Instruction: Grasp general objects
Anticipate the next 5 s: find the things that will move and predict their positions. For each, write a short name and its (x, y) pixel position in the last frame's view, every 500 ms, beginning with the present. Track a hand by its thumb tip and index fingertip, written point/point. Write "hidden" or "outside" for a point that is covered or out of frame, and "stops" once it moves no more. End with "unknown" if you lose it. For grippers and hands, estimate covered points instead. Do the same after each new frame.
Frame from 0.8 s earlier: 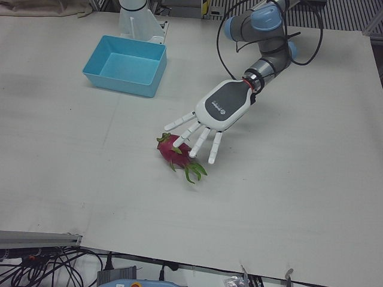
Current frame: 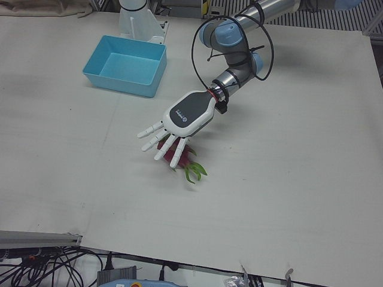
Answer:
white five-fingered robot hand: (173, 121)/(138, 136) (171, 121)/(138, 135) (169, 122)/(136, 137) (165, 124)/(133, 141) (163, 127)/(131, 145) (164, 131)/(132, 150) (165, 134)/(133, 155) (166, 136)/(135, 159) (166, 138)/(139, 160) (165, 139)/(147, 157) (165, 139)/(152, 156)

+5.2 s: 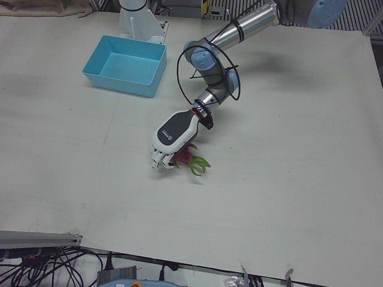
pink dragon fruit: (178, 150) (176, 147) (166, 142) (151, 131) (132, 110) (119, 85) (112, 70) (107, 59) (102, 48) (106, 48) (114, 54)
white five-fingered robot hand: (165, 139)/(154, 155) (163, 137)/(153, 153) (153, 131)/(142, 148) (136, 118)/(125, 136) (114, 95)/(102, 114) (102, 67)/(91, 91) (96, 51)/(86, 76) (92, 40)/(84, 64) (88, 29)/(82, 53) (94, 25)/(82, 54) (105, 25)/(84, 63)

